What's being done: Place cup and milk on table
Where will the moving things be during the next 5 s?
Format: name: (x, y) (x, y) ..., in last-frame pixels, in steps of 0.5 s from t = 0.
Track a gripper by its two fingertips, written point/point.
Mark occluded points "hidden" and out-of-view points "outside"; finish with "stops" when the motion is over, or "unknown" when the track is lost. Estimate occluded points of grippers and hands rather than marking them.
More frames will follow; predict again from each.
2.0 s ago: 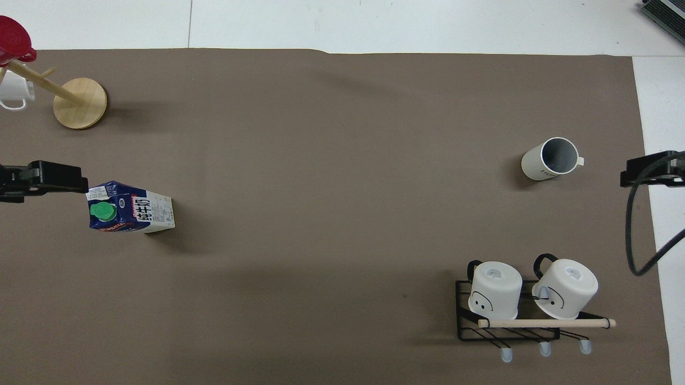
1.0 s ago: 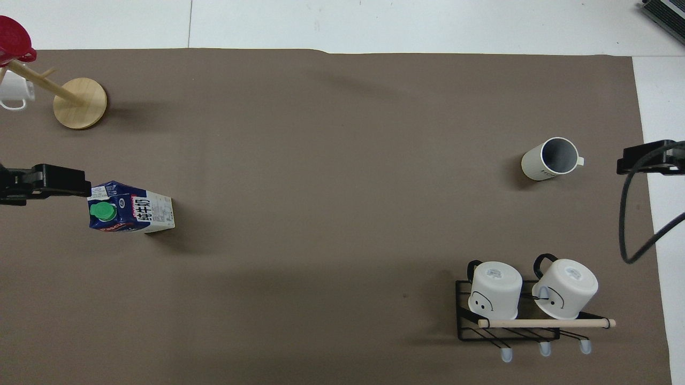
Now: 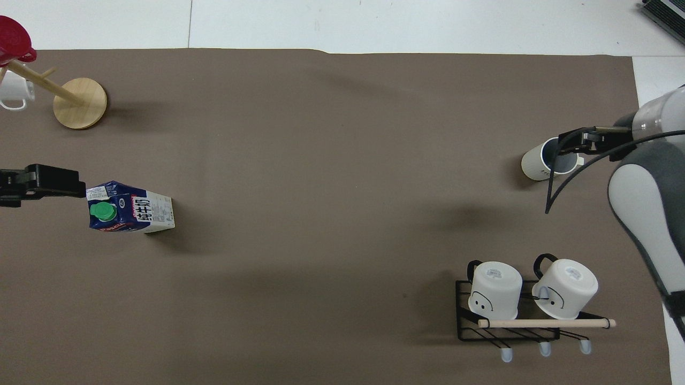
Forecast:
white cup with grey inside: (551, 159) (551, 159) (551, 159) (551, 159) (531, 157) (493, 152) (408, 173) hidden hidden hidden (345, 205)
robot's left gripper: (76, 190)/(13, 200) (76, 190)/(13, 200) (76, 191)/(13, 201) (76, 191)/(13, 201) (76, 191)/(13, 201) (78, 195)/(15, 205) (79, 197)/(16, 207) (90, 215)/(28, 222) (114, 229)/(59, 233) (107, 222)/(55, 221) (123, 216)/(75, 214)
robot's right gripper: (613, 155)/(563, 150) (577, 157)/(534, 153) (570, 160)/(528, 156) (556, 160)/(527, 157) (537, 153)/(535, 153) (486, 145)/(484, 144) (397, 163)/(395, 163) (345, 186)/(343, 186) (336, 200)/(327, 198) (377, 174)/(336, 159) (521, 159)/(471, 143)

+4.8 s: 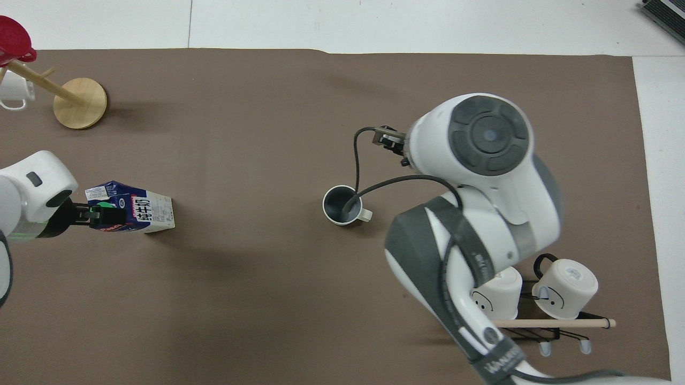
blue and white milk carton: (130, 209) (128, 206) (127, 205) (127, 205) (127, 205) (128, 205) (148, 198) (195, 184) (245, 199) (269, 211) (275, 218)
robot's left gripper: (118, 217)/(70, 215) (122, 213)/(77, 211) (123, 213)/(76, 211) (123, 212)/(75, 210) (120, 207)/(73, 206) (116, 206)/(88, 207) (124, 197)/(100, 200) (211, 188)/(188, 193) (256, 202)/(233, 207) (265, 209)/(242, 214) (277, 209)/(238, 217)
robot's right gripper: (444, 161)/(399, 145) (619, 167)/(561, 153) (679, 184)/(612, 175) (672, 178)/(605, 170) (660, 178)/(596, 175) (662, 175)/(597, 171) stops

